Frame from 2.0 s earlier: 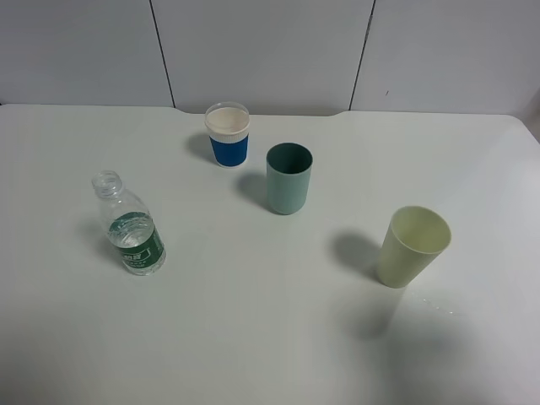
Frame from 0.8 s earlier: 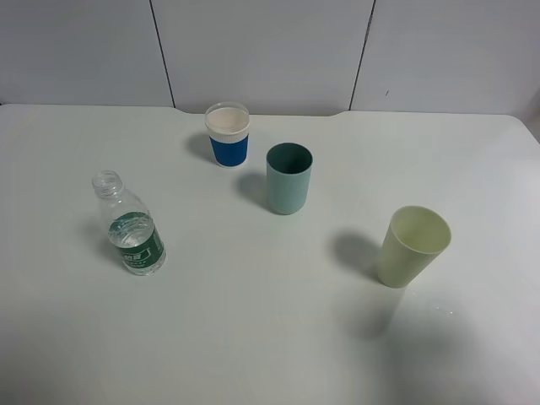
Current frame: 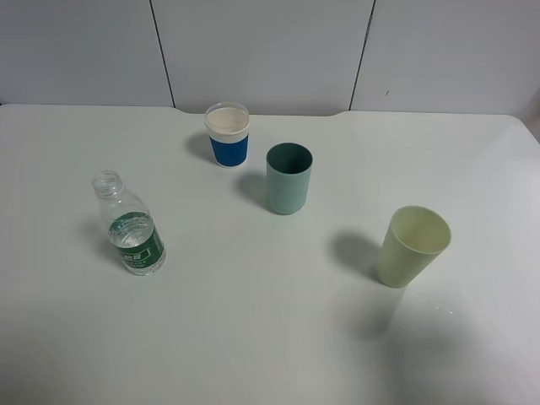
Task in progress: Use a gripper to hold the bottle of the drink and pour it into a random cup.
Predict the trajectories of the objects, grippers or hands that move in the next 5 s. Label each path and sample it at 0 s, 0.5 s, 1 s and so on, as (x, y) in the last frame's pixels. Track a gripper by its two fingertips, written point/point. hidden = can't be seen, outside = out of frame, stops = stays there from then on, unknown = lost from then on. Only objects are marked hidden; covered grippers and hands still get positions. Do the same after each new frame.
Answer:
black robot gripper: outside outside outside outside outside outside (91, 282)/(33, 238) (112, 278)/(52, 243) (120, 261)/(52, 239) (116, 252)/(47, 235) (130, 256)/(65, 232)

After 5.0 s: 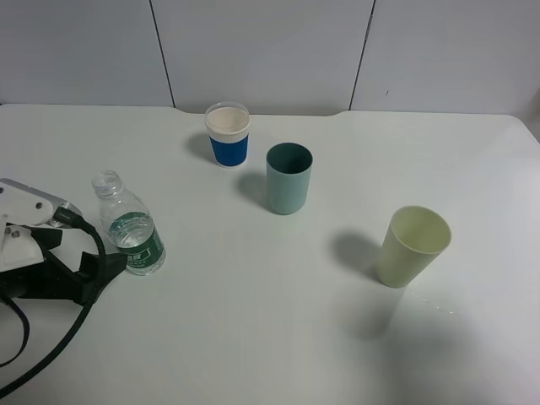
clear water bottle with green label: (130, 226) (130, 226) (130, 226) (132, 227) (135, 228) (134, 227) (125, 223) (115, 206) (120, 177) (126, 141) (138, 132)
black robot gripper: (127, 256)/(62, 232) (158, 256)/(99, 231) (168, 252)/(113, 229) (167, 244)/(119, 225) (161, 234)/(124, 219) (161, 232)/(124, 219) (153, 226)/(116, 213) (143, 210)/(106, 198) (146, 185)/(111, 173) (151, 145)/(118, 128) (164, 135)/(132, 115)

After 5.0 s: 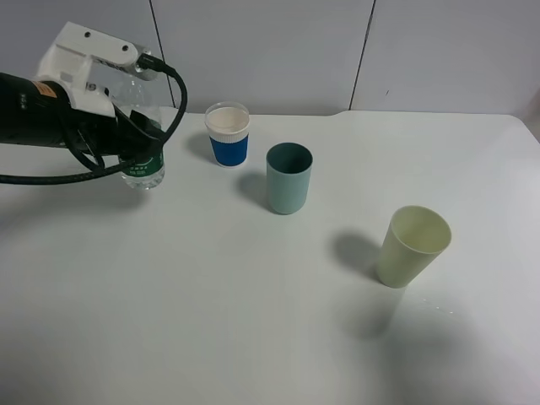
clear water bottle with green label: (138, 132) (146, 113) (136, 95) (121, 90) (128, 82) (140, 85) (161, 93) (166, 95) (166, 92) (176, 92) (195, 96)
black robot gripper: (164, 135)/(132, 115) (176, 121)/(140, 104) (166, 107)/(131, 90) (147, 107)/(110, 89) (151, 101)/(113, 83) (160, 103)/(123, 84) (178, 112)/(142, 90) (183, 115)/(148, 91) (182, 111)/(147, 87) (190, 112)/(157, 86) (205, 117)/(175, 87)

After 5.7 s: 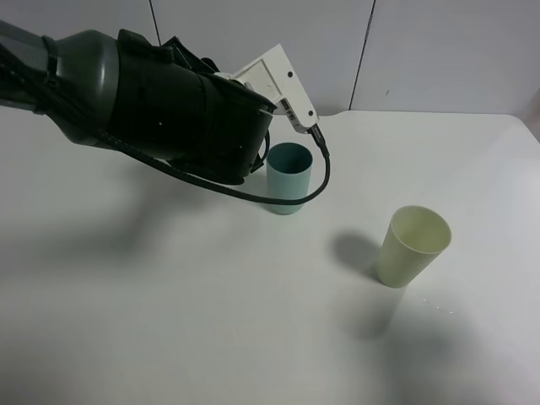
clear water bottle with green label: (221, 100) (223, 97) (224, 94) (225, 90) (228, 86) (229, 81) (230, 78) (230, 74) stops
black robot gripper: (227, 123)/(201, 88) (226, 121)/(204, 83) (224, 117)/(206, 77) (224, 114)/(209, 72) (225, 109)/(212, 66) (223, 103)/(214, 59) (222, 99)/(216, 55) (220, 94)/(219, 49) (219, 92)/(220, 47) stops

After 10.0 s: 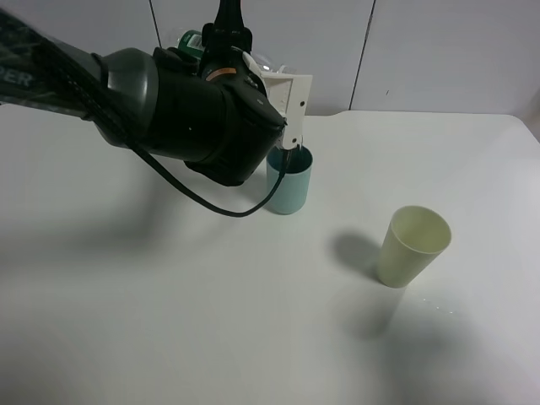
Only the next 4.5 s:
clear water bottle with green label: (228, 62) (224, 62) (224, 61) (223, 61) (219, 59) stops
black robot gripper: (213, 81)/(225, 37) (209, 80)/(222, 36) (209, 80)/(222, 36) (207, 79)/(222, 36) (203, 77)/(218, 34) (201, 76)/(218, 33) (201, 74)/(219, 33) (201, 73)/(219, 32) stops

